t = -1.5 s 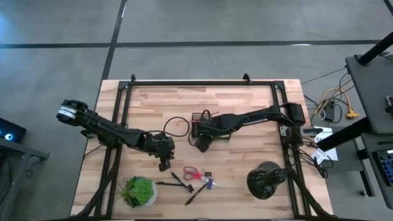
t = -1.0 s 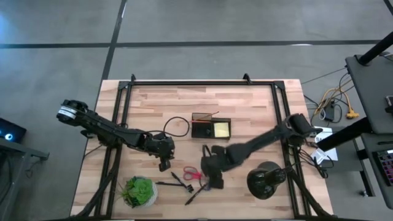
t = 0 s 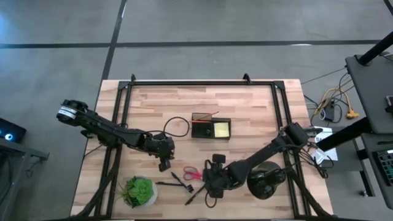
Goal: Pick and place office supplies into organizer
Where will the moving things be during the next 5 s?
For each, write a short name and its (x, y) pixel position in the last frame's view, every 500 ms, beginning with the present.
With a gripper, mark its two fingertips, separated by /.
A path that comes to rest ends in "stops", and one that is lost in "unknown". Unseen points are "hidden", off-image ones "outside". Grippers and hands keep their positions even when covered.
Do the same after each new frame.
robot's right gripper: (209, 179)/(210, 171) (208, 177)/(209, 172) (209, 177)/(209, 175) (203, 152)/(203, 151) (199, 132)/(199, 131) (200, 130)/(201, 129) (198, 153)/(201, 147) (211, 192)/(211, 184) (215, 185)/(210, 180) (214, 188)/(208, 184) (212, 185)/(207, 180)

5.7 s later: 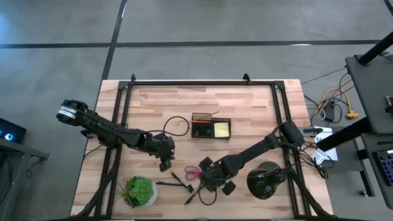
robot's right gripper: (213, 181)/(211, 179) (202, 154)/(202, 152) (203, 134)/(203, 132) (203, 132)/(204, 129) (202, 133)/(204, 127) (199, 170)/(200, 163) (189, 175)/(190, 167) (188, 176)/(189, 168) (189, 173)/(190, 166) (190, 171)/(191, 165) (193, 170)/(194, 165)

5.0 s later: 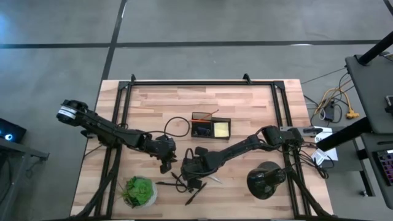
red-handled scissors: (201, 174) (199, 169) (201, 140) (203, 111) (200, 103) (199, 103) (202, 106) (202, 110) stops
robot's left gripper: (177, 158)/(177, 161) (177, 158)/(177, 161) (170, 151)/(171, 154) (168, 135)/(169, 139) (166, 127)/(167, 130) (163, 126)/(164, 129) (163, 126)/(164, 130) (165, 128)/(166, 132) (165, 132)/(166, 135) (165, 142)/(165, 145) (165, 142)/(166, 145)
robot's right gripper: (193, 170)/(194, 165) (190, 164)/(191, 163) (194, 133)/(194, 133) (203, 100)/(203, 100) (203, 91)/(204, 91) (199, 93)/(200, 93) (202, 97)/(204, 96) (199, 106)/(203, 104) (185, 143)/(190, 137) (183, 170)/(187, 164) (196, 189)/(196, 181)

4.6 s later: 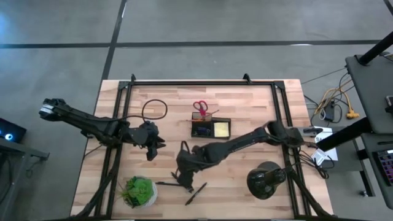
black pen: (196, 193) (196, 193) (196, 193) (196, 193) (196, 193) (194, 186) (185, 169) (184, 140) stops
black pen: (181, 182) (181, 182) (181, 182) (181, 182) (181, 182) (181, 179) (182, 169) stops
black binder clip: (190, 188) hidden (190, 188) (190, 188) (190, 188) hidden hidden (190, 180) stops
robot's left gripper: (165, 142)/(165, 145) (165, 142)/(166, 145) (168, 143)/(169, 146) (169, 144)/(169, 147) (169, 144)/(169, 147) (169, 144)/(169, 147) (169, 144)/(169, 147) (172, 138)/(173, 141) (168, 130)/(170, 135) (171, 134)/(170, 141) (175, 133)/(174, 141)
robot's right gripper: (182, 173)/(185, 167) (199, 195)/(198, 187) (201, 195)/(199, 188) (202, 195)/(199, 188) (202, 190)/(200, 188) (198, 186)/(198, 185) (189, 171)/(189, 170) (187, 143)/(187, 143) stops

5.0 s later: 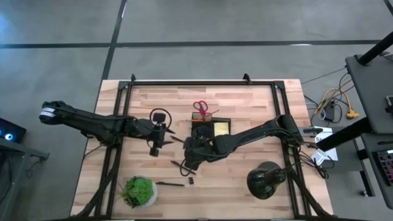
black pen: (185, 142) (185, 143) (185, 143) (184, 140) (185, 128) (189, 113) (194, 117) (197, 120) (198, 120) hidden hidden
robot's left gripper: (175, 133)/(174, 141) (177, 136)/(175, 144) (178, 138)/(178, 142) (177, 139)/(177, 141) (176, 124)/(176, 125) (182, 108)/(181, 109) (185, 111)/(184, 112) (190, 112)/(189, 113) (191, 110)/(188, 113) (171, 117)/(170, 125) (154, 128)/(154, 135)
robot's right gripper: (190, 145)/(190, 144) (189, 146)/(190, 145) (189, 146)/(190, 145) (189, 144)/(190, 142) (200, 127)/(206, 122) (209, 122)/(216, 118) (213, 125)/(219, 121) (213, 128)/(219, 124) (213, 128)/(220, 124) (212, 142)/(217, 138) (185, 164)/(187, 159)

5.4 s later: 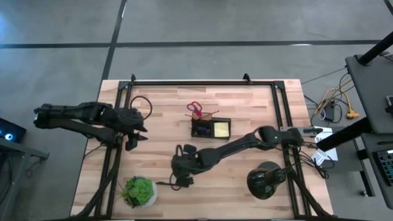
black pen: hidden (183, 167) (184, 167) (187, 160) (185, 157) (183, 154) (181, 152) (183, 148) (185, 145) (182, 137) (181, 133)
robot's left gripper: (147, 131)/(147, 138) (146, 133)/(146, 139) (146, 133)/(146, 139) (147, 131)/(148, 138) (149, 131)/(149, 137) (156, 135)/(156, 141) (169, 145)/(168, 152) (173, 146)/(172, 152) (172, 149)/(172, 151) (171, 143)/(171, 144) (176, 117)/(175, 117)
robot's right gripper: (178, 168)/(179, 163) (176, 168)/(178, 162) (178, 164)/(180, 159) (180, 160)/(180, 160) (175, 139)/(175, 139) (182, 139)/(182, 139) (191, 144)/(191, 143) (192, 144)/(192, 144) (192, 143)/(192, 143) (199, 124)/(199, 124) (216, 106)/(216, 106)

